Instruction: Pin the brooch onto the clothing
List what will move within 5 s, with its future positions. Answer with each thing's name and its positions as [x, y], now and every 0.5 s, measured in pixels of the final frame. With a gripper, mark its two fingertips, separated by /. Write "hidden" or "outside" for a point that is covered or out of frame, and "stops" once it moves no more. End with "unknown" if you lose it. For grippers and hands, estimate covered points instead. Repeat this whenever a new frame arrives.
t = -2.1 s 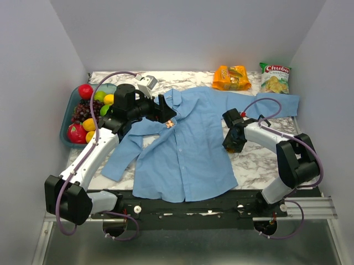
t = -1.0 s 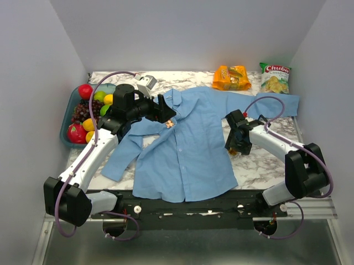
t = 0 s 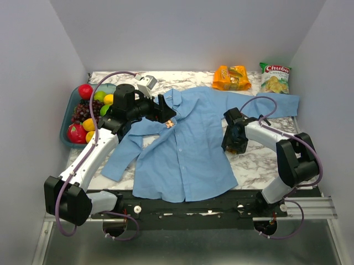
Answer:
robot's left gripper: [163, 108]/[176, 112] [163, 108]/[176, 112] [163, 108]/[176, 112] [165, 109]/[177, 114] [183, 125]/[193, 131] [201, 135]/[208, 138] [216, 141]/[217, 141] [216, 145]/[216, 145] stops
robot's right gripper: [226, 149]/[237, 153] [229, 148]/[236, 151] [231, 147]/[235, 148] [228, 145]/[237, 148] [230, 145]/[237, 150] [227, 144]/[233, 147] [223, 145]/[226, 146] [222, 143]/[225, 145] [220, 141]/[222, 142] [219, 141]/[220, 141] [228, 140]/[228, 140]

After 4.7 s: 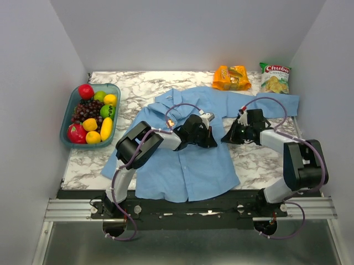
robot's left gripper: [216, 145]/[216, 145] [215, 146]/[215, 146] [199, 139]/[199, 139] [177, 138]/[177, 138] [173, 139]/[173, 139] [174, 140]/[174, 140] [197, 138]/[197, 138] [197, 143]/[197, 143] [191, 140]/[191, 140] [184, 140]/[184, 140] [177, 135]/[177, 135]
robot's right gripper: [223, 140]/[223, 140] [227, 141]/[227, 141] [222, 139]/[222, 139] [213, 137]/[213, 137] [203, 138]/[209, 136] [217, 133]/[225, 133] [213, 141]/[221, 141] [215, 136]/[221, 136] [217, 135]/[221, 136] [219, 135]/[223, 137] [223, 136]/[223, 136]

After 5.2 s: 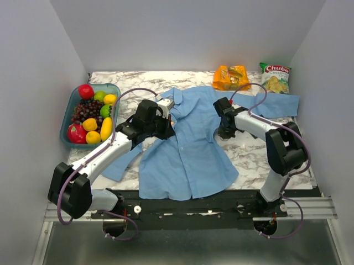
round brooch: [224, 137] [224, 137] [224, 138] [226, 138] [226, 137] [224, 137] [221, 136] [198, 137] [190, 138] [190, 138] hidden
robot's left gripper: [175, 133]/[175, 133] [176, 132]/[176, 132] [175, 132]/[175, 132] [175, 131]/[175, 131] [174, 131]/[174, 131] [173, 131]/[173, 131] [175, 131]/[175, 131] [175, 136]/[183, 138] [181, 135]/[186, 135] [186, 137]/[188, 137] [190, 138]/[190, 138]
robot's right gripper: [225, 137]/[225, 137] [228, 129]/[228, 129] [224, 138]/[225, 138] [224, 138]/[225, 138] [224, 138]/[225, 138] [224, 139]/[224, 139] [221, 136]/[221, 136] [197, 139]/[197, 139] [190, 140]/[190, 140] [189, 140]/[189, 140] [185, 139]/[192, 139]

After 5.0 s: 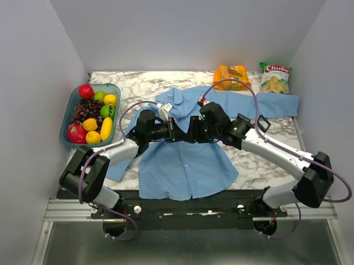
round brooch: hidden [191, 142] [190, 146] stops
robot's left gripper: [190, 137]/[190, 137] [189, 140]/[189, 140] [188, 144]/[188, 144] stops
robot's right gripper: [185, 139]/[192, 139] [199, 129]/[207, 126] [193, 148]/[198, 145] [189, 148]/[192, 146] [188, 148]/[190, 146] [188, 147]/[188, 147] [188, 148]/[189, 148] [188, 143]/[192, 140] [189, 149]/[194, 146] [189, 147]/[190, 146] [189, 147]/[190, 146]

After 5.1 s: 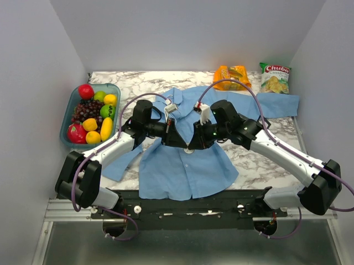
round brooch: [189, 149] [189, 150] [189, 151] [188, 150] [184, 144] [181, 138] [176, 122] [176, 121] [177, 121] [179, 121] [173, 117]
robot's left gripper: [188, 146]/[188, 146] [188, 146]/[188, 146] [188, 149]/[188, 149] [189, 149]/[189, 149] [186, 145]/[187, 149] [169, 127]/[176, 133] [173, 124]/[178, 127] [174, 121]/[178, 124] [176, 122]/[176, 122] [179, 122]/[180, 124] [181, 123]/[181, 124]
robot's right gripper: [189, 147]/[190, 146] [190, 148]/[196, 144] [189, 145]/[193, 142] [188, 149]/[190, 148] [188, 148]/[188, 148] [181, 133]/[181, 133] [178, 119]/[178, 119] [179, 118]/[179, 118] [181, 118]/[181, 118] [182, 117]/[182, 117] [183, 115]/[183, 115]

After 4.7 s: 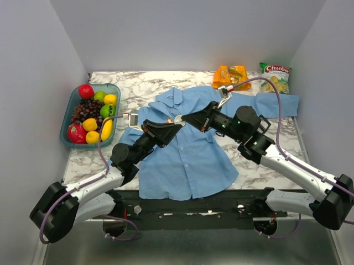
round brooch: [180, 121] [169, 114] [159, 108] hidden hidden hidden hidden hidden hidden hidden hidden
robot's left gripper: [180, 123]/[181, 124] [181, 123]/[181, 123] [158, 111]/[158, 111] [153, 131]/[153, 131] [158, 133]/[158, 133] [162, 131]/[162, 131] [164, 131]/[164, 131] [163, 131]/[163, 131] [166, 132]/[166, 132] [166, 130]/[166, 130] [165, 129]/[165, 129]
robot's right gripper: [182, 116]/[182, 116] [183, 115]/[183, 115] [190, 115]/[196, 113] [194, 118]/[202, 117] [193, 123]/[201, 122] [195, 126]/[203, 125] [196, 128]/[204, 127] [197, 129]/[204, 128] [196, 130]/[204, 129] stops

